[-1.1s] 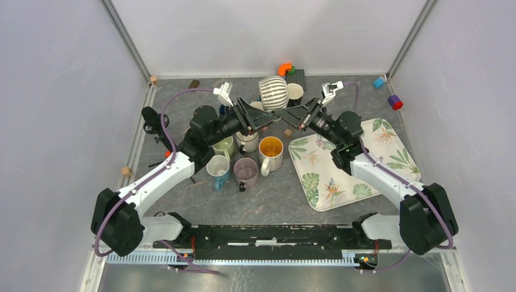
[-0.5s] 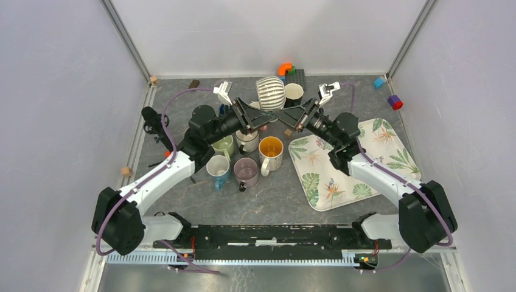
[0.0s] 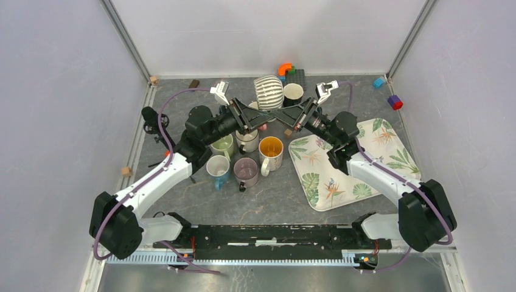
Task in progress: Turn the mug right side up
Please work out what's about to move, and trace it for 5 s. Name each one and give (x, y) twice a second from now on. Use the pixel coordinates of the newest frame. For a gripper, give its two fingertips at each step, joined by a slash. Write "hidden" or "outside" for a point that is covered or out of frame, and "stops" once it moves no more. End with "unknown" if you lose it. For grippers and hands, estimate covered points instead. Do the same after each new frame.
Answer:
striped ribbed mug: (268, 93) (265, 95) (262, 96) (259, 97) (259, 98) (260, 100) (263, 108) (272, 132) (283, 143) (296, 143) (305, 144)
robot's left gripper: (272, 117)/(273, 115) (270, 120)/(272, 118) (267, 123)/(270, 121) (266, 125)/(268, 123) (268, 126)/(269, 124) (268, 124)/(270, 123) (264, 130)/(266, 129) (272, 135)/(275, 135) (301, 130)/(303, 130) (314, 134)/(315, 134) (320, 138)/(322, 138)
robot's right gripper: (271, 111)/(271, 112) (269, 113)/(269, 114) (267, 115)/(267, 115) (265, 115)/(265, 116) (264, 115)/(265, 116) (265, 114)/(266, 115) (268, 119)/(274, 118) (280, 119)/(292, 119) (301, 128)/(315, 132) (312, 132)/(326, 138) (324, 139)/(339, 146)

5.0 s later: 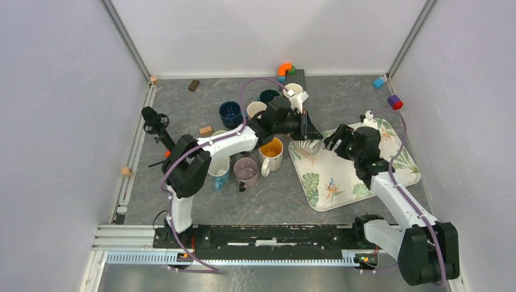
striped ribbed mug: (306, 144) (305, 164) (297, 175) (283, 185) (273, 189) (266, 193) (261, 194) stops
robot's left gripper: (321, 138)/(322, 138) (318, 160)/(320, 161) (307, 174)/(309, 175) (294, 189)/(295, 190) (283, 195)/(284, 196) (279, 200)/(280, 202) (273, 206)/(275, 209) (271, 209)/(275, 213) (266, 205)/(277, 215) (261, 174)/(280, 183) (257, 129)/(278, 131)
robot's right gripper: (326, 140)/(341, 147) (328, 143)/(344, 150) (318, 150)/(333, 153) (312, 159)/(328, 160) (306, 166)/(323, 166) (298, 177)/(315, 174) (292, 189)/(309, 183) (291, 193)/(308, 187) (295, 185)/(314, 179) (294, 162)/(318, 155) (300, 131)/(325, 128)

